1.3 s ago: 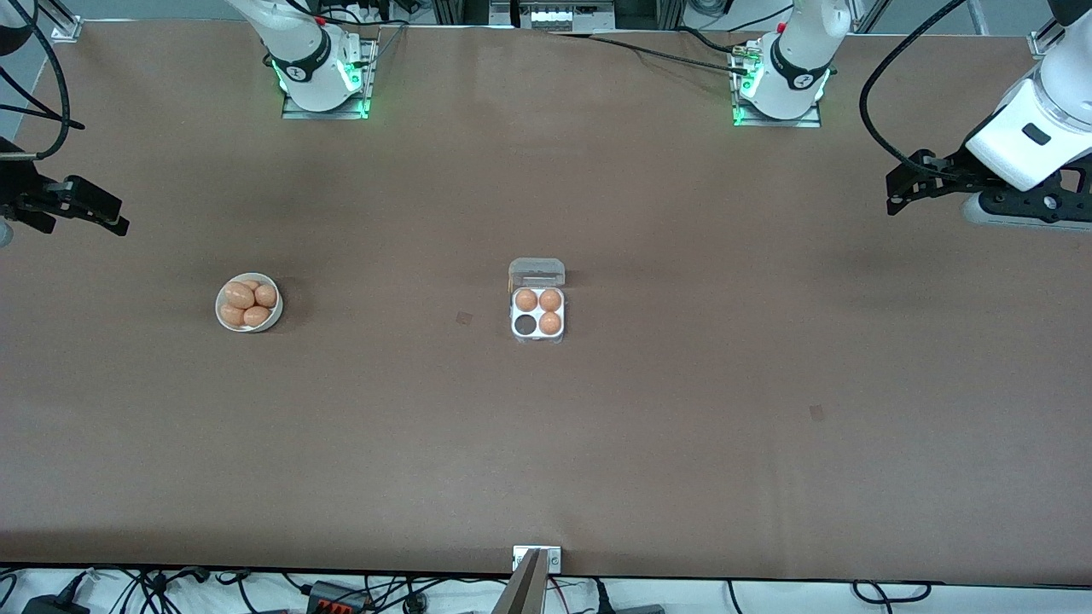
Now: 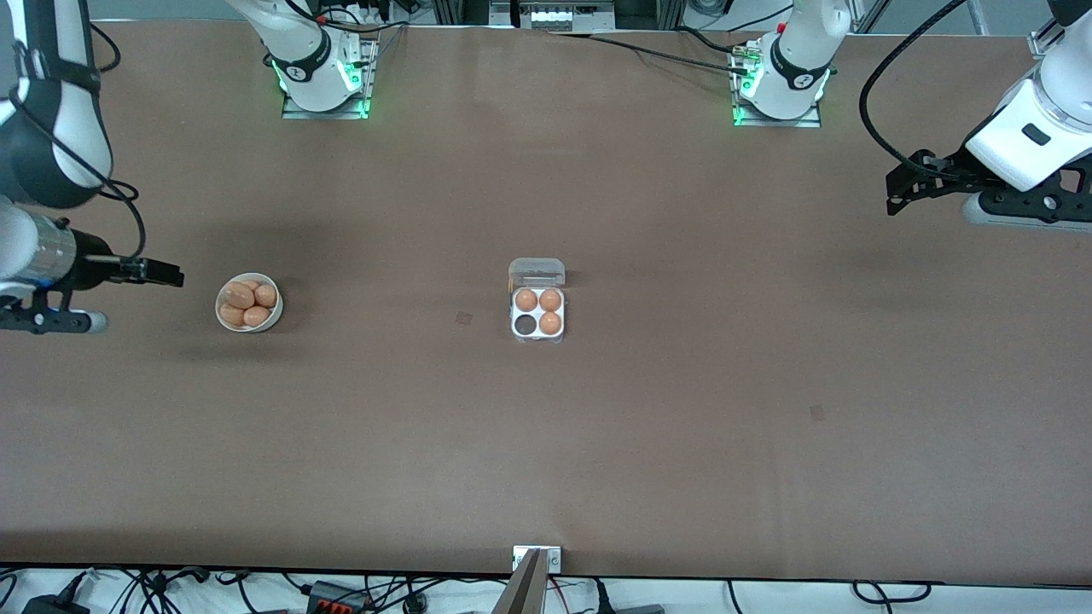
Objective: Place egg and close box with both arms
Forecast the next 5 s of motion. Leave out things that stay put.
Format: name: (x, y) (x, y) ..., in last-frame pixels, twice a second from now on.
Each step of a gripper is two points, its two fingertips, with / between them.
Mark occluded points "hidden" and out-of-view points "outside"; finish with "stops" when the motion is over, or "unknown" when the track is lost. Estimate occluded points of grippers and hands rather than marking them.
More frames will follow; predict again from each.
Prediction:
brown egg: (241, 295) (241, 295) (241, 295) (241, 295) (241, 295) (241, 296) (241, 298) (248, 308) (290, 328) (406, 337) (472, 331)
robot's right gripper: (123, 277)/(178, 281) (175, 290)/(221, 295) (199, 284)/(239, 292) (217, 284)/(251, 293) (225, 284)/(248, 291) (230, 285)/(248, 290) (230, 287)/(248, 290) (219, 293)/(238, 295) (277, 318)/(300, 315) (388, 330)/(412, 325) (465, 329)/(489, 326)

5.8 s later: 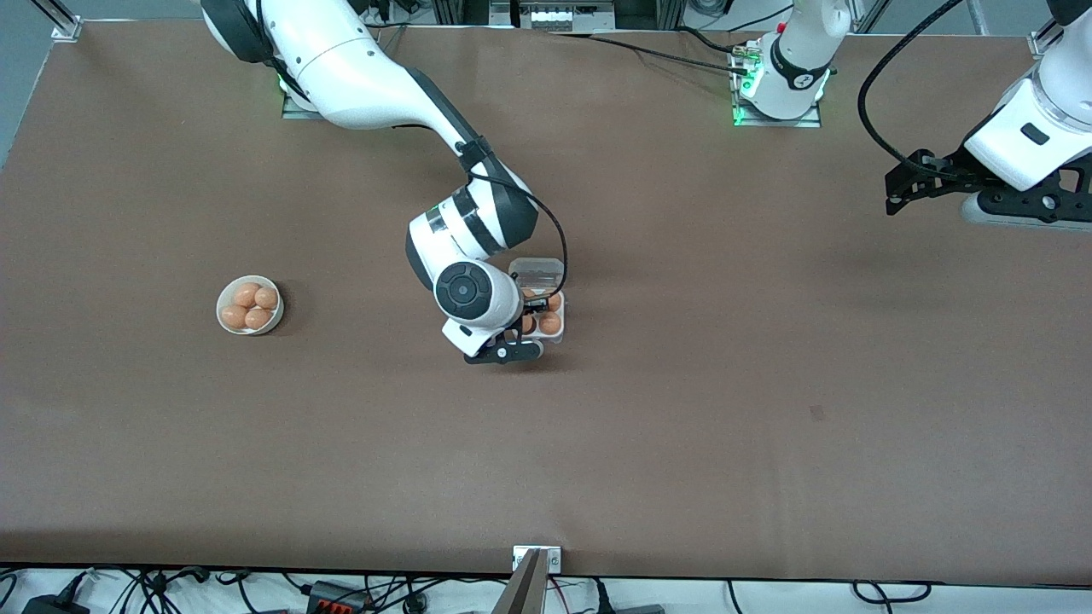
robot's left gripper: (890, 210)/(962, 216) (890, 210)/(962, 216) (890, 210)/(962, 216) (884, 187)/(955, 193) (886, 197)/(956, 202) (886, 206)/(936, 210) (904, 207)/(907, 207) (845, 194)/(846, 195) (738, 199)/(739, 199) (637, 175)/(637, 175) (562, 199)/(563, 199)
robot's right gripper: (505, 311)/(528, 309) (505, 311)/(529, 310) (485, 318)/(533, 319) (373, 333)/(431, 334) (246, 334)/(309, 339) (123, 326)/(183, 337) (48, 293)/(116, 296) (61, 255)/(128, 258) (66, 242)/(133, 244) (65, 244)/(132, 245) (57, 243)/(124, 245)

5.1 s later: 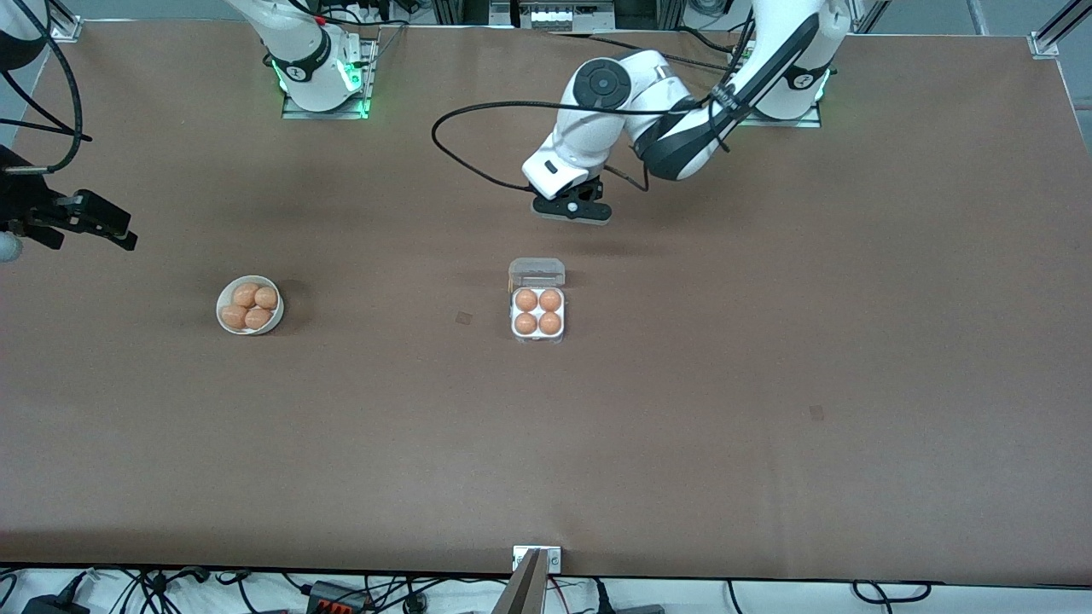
robot's left gripper: (556, 207)/(557, 207) (545, 228)/(546, 228) (542, 262)/(543, 262) (537, 288)/(537, 288) (562, 296)/(563, 296) (626, 285)/(629, 285) (726, 293)/(747, 299) (795, 285)/(855, 304) (863, 259)/(921, 280) (892, 232)/(959, 242) (884, 225)/(951, 228)

